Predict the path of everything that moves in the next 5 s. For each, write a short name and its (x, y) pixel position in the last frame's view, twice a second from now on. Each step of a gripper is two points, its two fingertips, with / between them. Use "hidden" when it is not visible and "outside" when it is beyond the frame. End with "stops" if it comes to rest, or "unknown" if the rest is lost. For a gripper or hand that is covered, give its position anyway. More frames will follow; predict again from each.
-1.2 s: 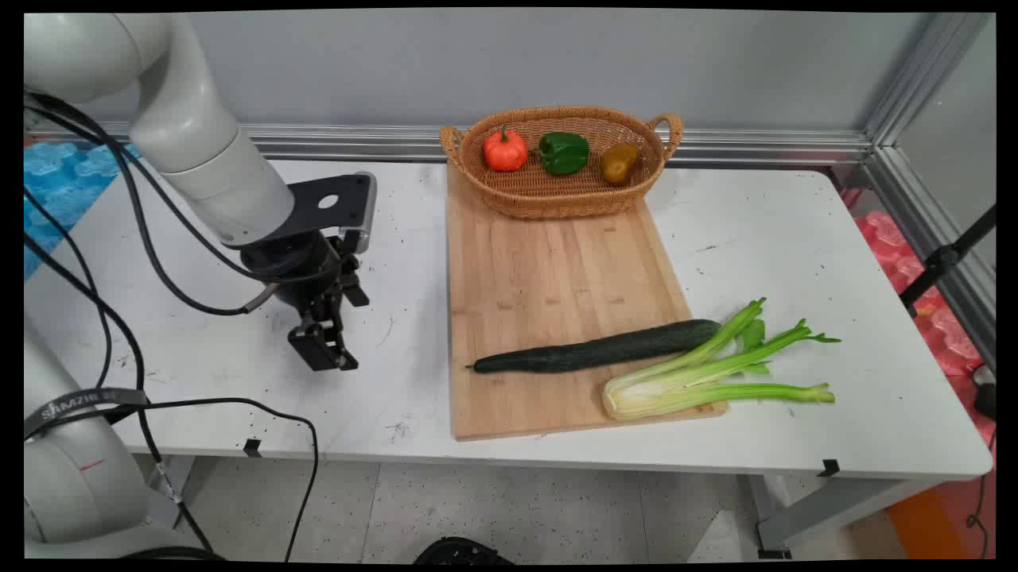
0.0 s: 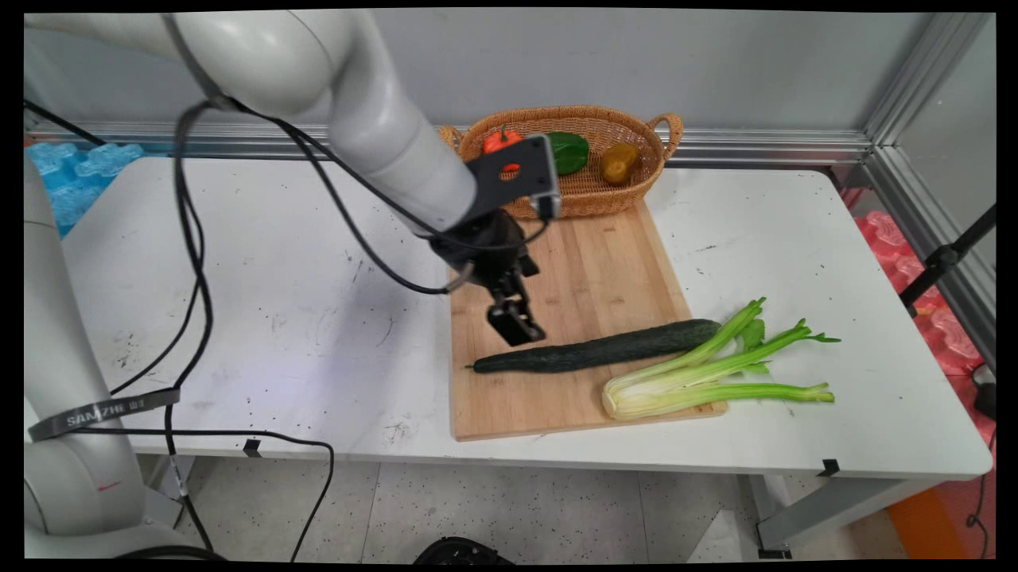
dark green cucumber: (601, 350) (601, 350) (601, 350) (601, 349) (600, 345) (607, 297) (615, 248) (622, 202) (618, 182) (615, 162) (612, 148)
black robot gripper: (533, 340)/(531, 273) (551, 357)/(549, 293) (569, 375)/(566, 313) (570, 380)/(566, 325) (568, 372)/(566, 338) (577, 322)/(573, 290) (586, 272)/(580, 241) (594, 224)/(587, 194) (588, 204)/(582, 175) (581, 183)/(576, 157) (576, 168)/(573, 143)

